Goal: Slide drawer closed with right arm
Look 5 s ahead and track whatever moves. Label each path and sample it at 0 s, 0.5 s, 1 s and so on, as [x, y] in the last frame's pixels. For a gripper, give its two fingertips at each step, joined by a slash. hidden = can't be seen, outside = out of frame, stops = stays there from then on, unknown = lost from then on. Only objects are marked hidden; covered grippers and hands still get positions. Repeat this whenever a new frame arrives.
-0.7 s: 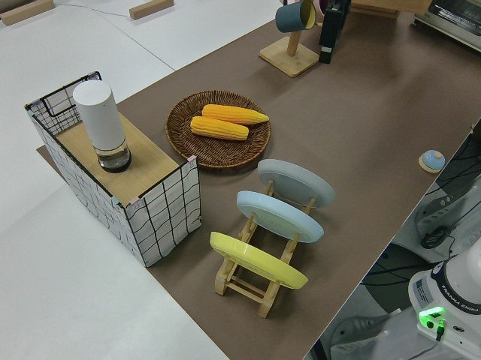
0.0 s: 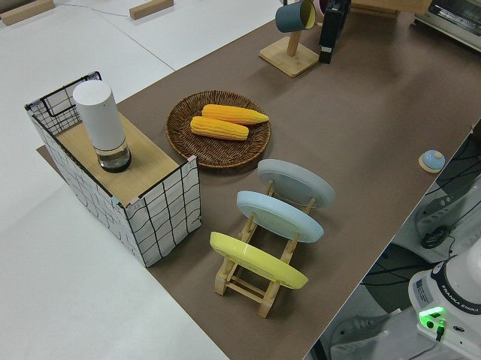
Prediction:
right gripper: outside outside outside outside outside outside [404, 19]/[408, 21] [397, 16]/[401, 17] [391, 13]/[394, 14] [387, 11]/[390, 11] outside

